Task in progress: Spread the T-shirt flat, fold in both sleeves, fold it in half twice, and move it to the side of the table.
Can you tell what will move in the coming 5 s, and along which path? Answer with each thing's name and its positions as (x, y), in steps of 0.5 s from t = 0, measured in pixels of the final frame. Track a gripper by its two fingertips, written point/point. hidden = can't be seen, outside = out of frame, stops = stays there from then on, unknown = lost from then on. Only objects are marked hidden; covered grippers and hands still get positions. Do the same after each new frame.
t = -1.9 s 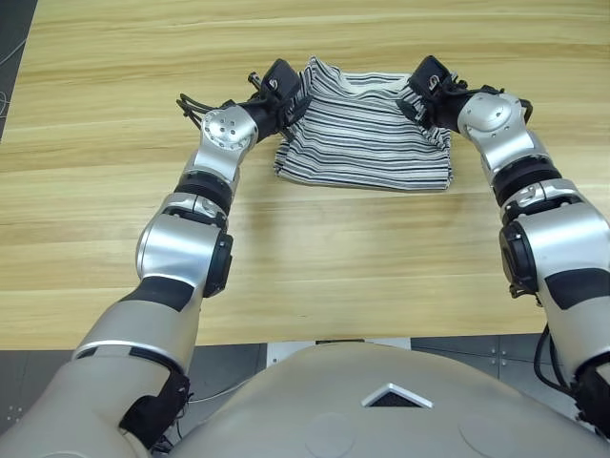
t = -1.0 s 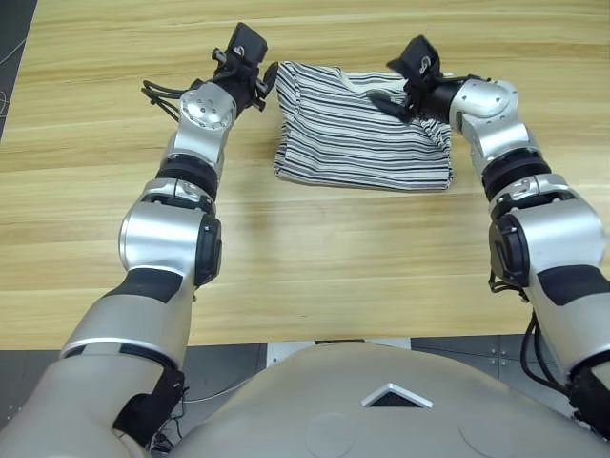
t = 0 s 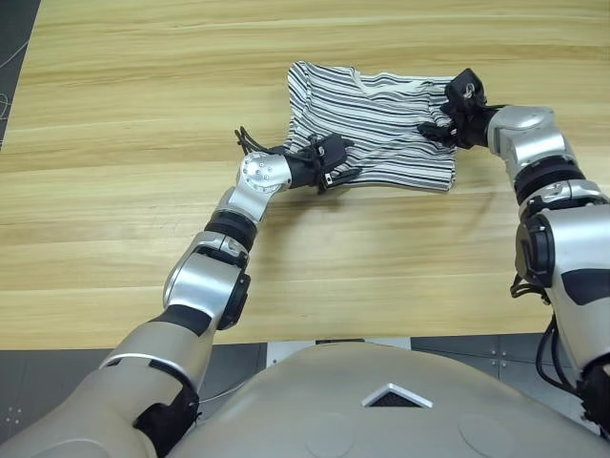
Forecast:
black and white striped T-shirt: (370, 130) (368, 130) (366, 130) (324, 130) (290, 131) (285, 136) (285, 148) (284, 159) stops
left gripper: (354, 143)/(361, 170) (350, 142)/(358, 169) (347, 141)/(354, 169) (288, 128)/(293, 155) (243, 118)/(244, 144) (233, 90)/(239, 121) (218, 23)/(235, 63) (230, 39)/(246, 79) (300, 103)/(305, 138) (319, 141)/(322, 171) (324, 148)/(328, 177)
right gripper: (439, 107)/(417, 128) (446, 95)/(423, 112) (452, 83)/(428, 97) (445, 54)/(419, 70) (390, 60)/(369, 83) (321, 113)/(310, 145) (331, 151)/(324, 180) (334, 152)/(320, 179) (374, 149)/(366, 186) (365, 205)/(372, 241) (331, 206)/(340, 243)

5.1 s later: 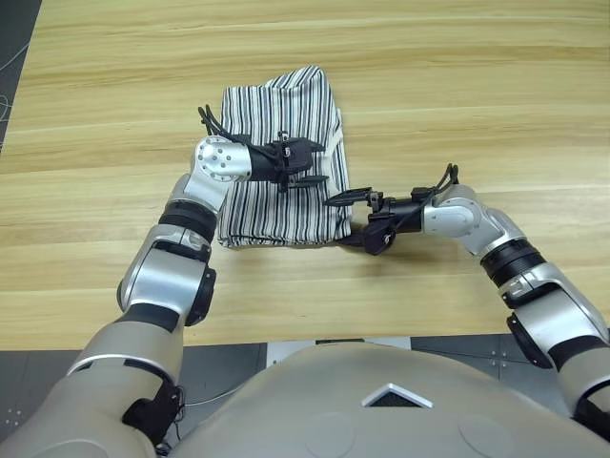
black and white striped T-shirt: (284, 161) (283, 159) (283, 159) (283, 160) (293, 206) (299, 228) (299, 216) (299, 203) (299, 198) stops
left gripper: (325, 148)/(329, 177) (333, 150)/(335, 179) (333, 149)/(335, 179) (343, 124)/(348, 157) (307, 75)/(322, 107) (280, 74)/(297, 103) (277, 117)/(293, 144) (274, 159)/(288, 184) (279, 158)/(284, 186) (280, 144)/(294, 171) (302, 212)/(309, 242)
right gripper: (323, 203)/(333, 240) (296, 196)/(308, 235) (287, 204)/(299, 233) (292, 219)/(299, 232) (320, 269)/(326, 276) (330, 269)/(335, 277) (319, 220)/(321, 231) (307, 172)/(307, 184) (299, 158)/(300, 168) (304, 146)/(302, 166) (307, 132)/(303, 176)

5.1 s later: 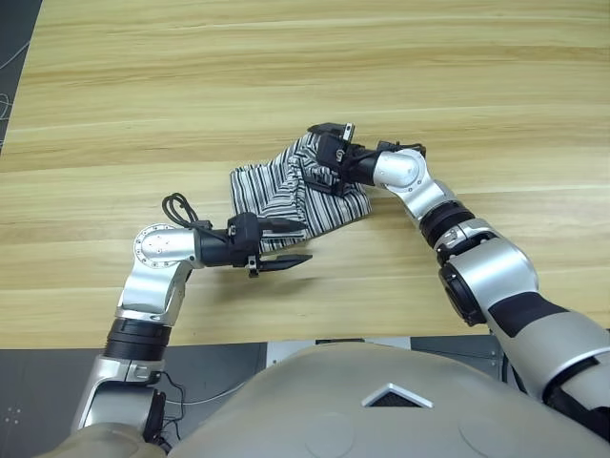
black and white striped T-shirt: (298, 196) (298, 196) (298, 195) (296, 190) (297, 189) (297, 189) (386, 174) (533, 148) (559, 142) stops
left gripper: (307, 226)/(313, 257) (301, 230)/(307, 259) (275, 175)/(288, 200) (248, 160)/(264, 182) (253, 159)/(268, 183) (257, 159)/(272, 183) (231, 109)/(251, 131) (184, 28)/(214, 44) (202, 49)/(238, 66) (226, 148)/(257, 154) (238, 171)/(258, 174)
right gripper: (308, 130)/(303, 178) (311, 129)/(303, 176) (311, 129)/(297, 175) (319, 122)/(302, 163) (307, 137)/(292, 176) (295, 152)/(281, 189) (384, 146)/(368, 172) (541, 126)/(520, 135) (592, 56)/(567, 45) (511, 136)/(455, 151) (469, 174)/(430, 183)

